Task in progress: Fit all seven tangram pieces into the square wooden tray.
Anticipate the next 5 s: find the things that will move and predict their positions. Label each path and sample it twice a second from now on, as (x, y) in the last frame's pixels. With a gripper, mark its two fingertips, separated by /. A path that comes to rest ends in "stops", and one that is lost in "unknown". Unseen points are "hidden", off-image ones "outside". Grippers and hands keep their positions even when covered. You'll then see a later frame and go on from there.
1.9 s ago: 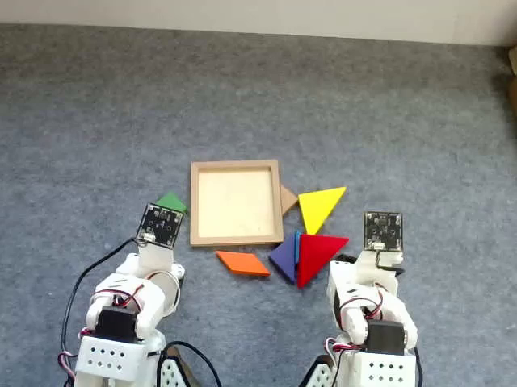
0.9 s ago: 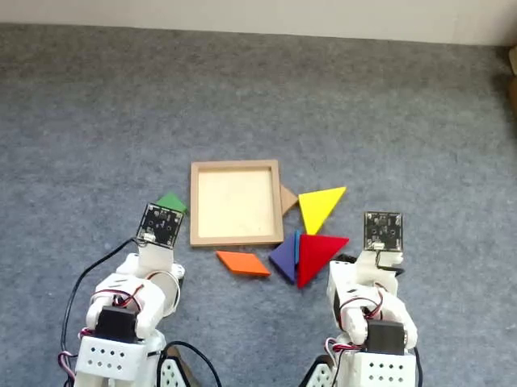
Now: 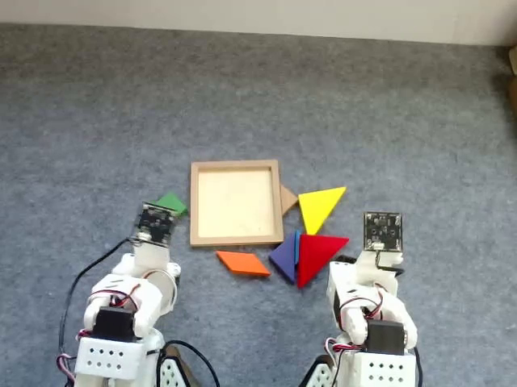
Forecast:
large red triangle: (317, 254) (317, 254) (317, 254) (317, 254) (317, 255) (356, 266) (371, 268) stops
small light blue triangle: (301, 248) (301, 248) (301, 248) (302, 249) (302, 249) (339, 261) (350, 264) stops
left gripper: (164, 285)/(158, 283) (132, 279)/(126, 279) stops
right gripper: (354, 282)/(360, 283) (355, 278)/(362, 280) (309, 256)/(315, 260) (301, 250)/(308, 254) (294, 244)/(301, 248) (333, 255)/(340, 258) (353, 252)/(360, 256) (348, 245)/(361, 256) (348, 247)/(368, 264) (350, 246)/(374, 265) (352, 241)/(377, 261)

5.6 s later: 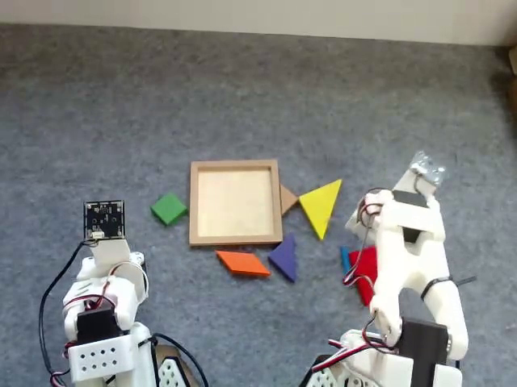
large red triangle: (368, 265) (367, 273) (365, 285) (357, 263) (350, 240) (317, 215) (283, 197) (269, 196) (258, 199) stops
small light blue triangle: (349, 263) (347, 263) (335, 281) (335, 282) (335, 282) (334, 282) (334, 282) hidden hidden (334, 282) (334, 282)
right gripper: (355, 236)/(381, 256) (345, 252)/(376, 267) (346, 268)/(372, 280) (343, 251)/(365, 259) (340, 233)/(357, 239) (308, 210)/(323, 212) (272, 188)/(287, 189) (254, 186)/(277, 185) (250, 183)/(279, 179) (276, 175)/(303, 172) (301, 198)/(333, 196)

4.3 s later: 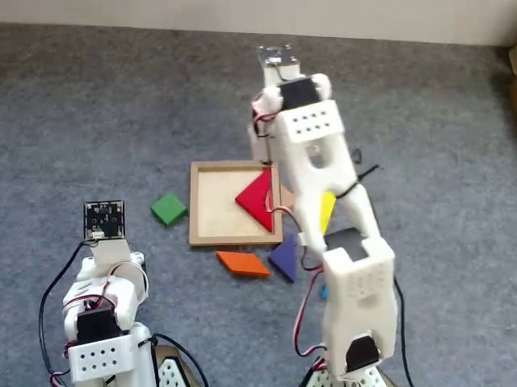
large yellow triangle: (321, 206) (321, 206) (322, 207) (323, 208) (324, 210) (325, 209) (328, 209) (331, 209) (342, 208) stops
right gripper: (266, 165)/(292, 163) (291, 189)/(321, 186) (304, 200)/(336, 198) (309, 203)/(340, 201) (314, 205)/(345, 205) (305, 202)/(340, 205) (302, 201)/(339, 205) (308, 203)/(339, 204) (322, 206)/(349, 200) (328, 199)/(355, 186) (313, 193)/(347, 186)

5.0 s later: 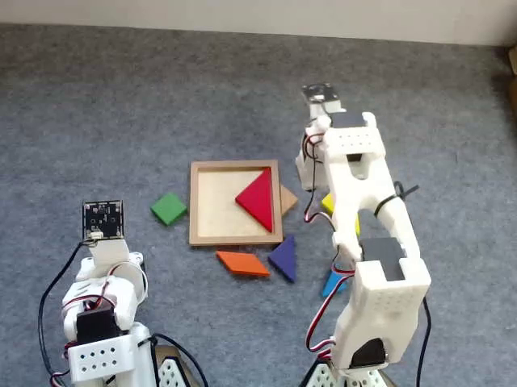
large yellow triangle: (345, 207) (345, 207) (344, 207) (343, 206) (343, 205) (334, 200) (321, 198) hidden hidden (235, 178) (234, 182)
right gripper: (313, 193)/(347, 186) (310, 203)/(347, 202) (315, 204)/(348, 201) (319, 205)/(349, 201) (321, 204)/(348, 198) (316, 203)/(339, 192) (287, 201)/(303, 183) (249, 198)/(255, 175) (241, 193)/(247, 171) (241, 175)/(251, 157) (243, 184)/(255, 172)

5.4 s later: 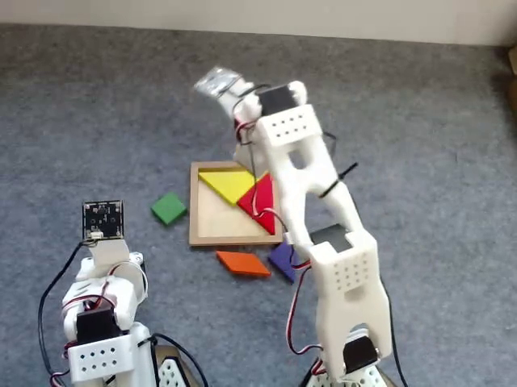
green square: (169, 208) (169, 208) (169, 208) (169, 208) (169, 208) (169, 209) (177, 212) (201, 217) (224, 222) (231, 221) (233, 219)
left gripper: (131, 275)/(124, 275) (131, 275)/(124, 275) (131, 275)/(124, 275) (125, 268)/(118, 267) (137, 253)/(127, 247) (167, 230)/(151, 217) (186, 222)/(168, 203) (210, 227)/(191, 208) (234, 233)/(215, 213) (237, 227)/(218, 208) (236, 219)/(217, 201)
right gripper: (254, 172)/(263, 162) (292, 175)/(301, 167) (304, 210)/(313, 203) (331, 235)/(340, 232) (353, 254)/(362, 253) (358, 262)/(367, 261) stops

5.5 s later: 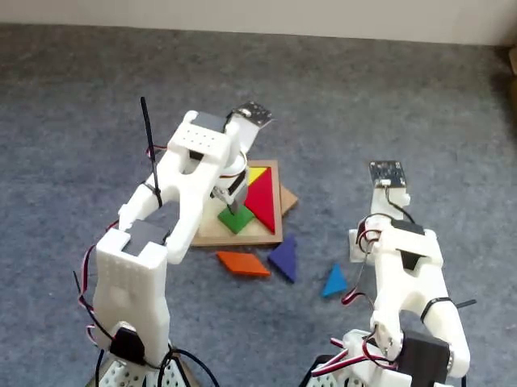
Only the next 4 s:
small light blue triangle: (334, 282) (334, 282) (334, 282) (334, 282) (326, 282) (325, 287) (325, 291) (326, 292) (329, 295)
left gripper: (235, 211)/(215, 193) (236, 185)/(215, 169) (201, 198)/(179, 187) (163, 249)/(141, 244) (160, 257)/(138, 251) stops
right gripper: (359, 263)/(368, 262) (359, 263)/(368, 262) (352, 269)/(363, 269) (327, 268)/(343, 269) (316, 270)/(340, 278) (316, 275)/(343, 285) (314, 279)/(341, 290) (309, 284)/(335, 294) (314, 290)/(337, 298)

